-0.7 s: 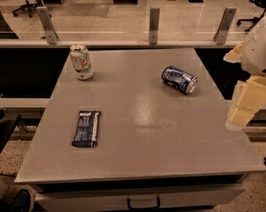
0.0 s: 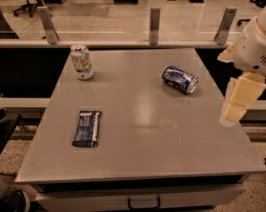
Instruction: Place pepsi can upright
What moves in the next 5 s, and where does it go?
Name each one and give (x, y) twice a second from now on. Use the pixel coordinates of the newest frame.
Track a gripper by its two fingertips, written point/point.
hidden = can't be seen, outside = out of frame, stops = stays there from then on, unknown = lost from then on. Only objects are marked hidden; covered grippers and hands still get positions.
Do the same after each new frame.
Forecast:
blue pepsi can: (180, 79) (180, 79) (180, 79) (180, 79) (180, 79) (179, 80) (179, 80) (179, 80) (179, 79) (178, 74) (176, 67)
robot gripper with yellow fingers: (227, 123)/(219, 58) (212, 111)/(211, 54) (198, 100)/(203, 51) (187, 90)/(196, 48) (177, 85)/(190, 49) (170, 83)/(184, 53) (169, 83)/(181, 60) (167, 83)/(178, 66) (167, 82)/(177, 67) (167, 77)/(176, 63) (165, 70)/(173, 55)

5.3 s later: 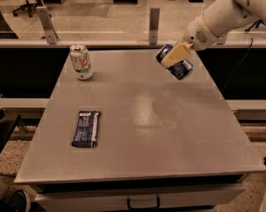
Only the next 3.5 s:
blue pepsi can: (175, 62) (175, 59) (174, 58) (171, 60) (168, 62) (165, 65) (164, 68) (162, 71)
robot gripper with yellow fingers: (164, 65)/(171, 51) (165, 60)/(171, 47) (164, 59)/(170, 47) (163, 60)/(169, 48) (161, 62)/(166, 51) (159, 66)/(164, 54) (158, 69)/(163, 58) (158, 71)/(163, 60)

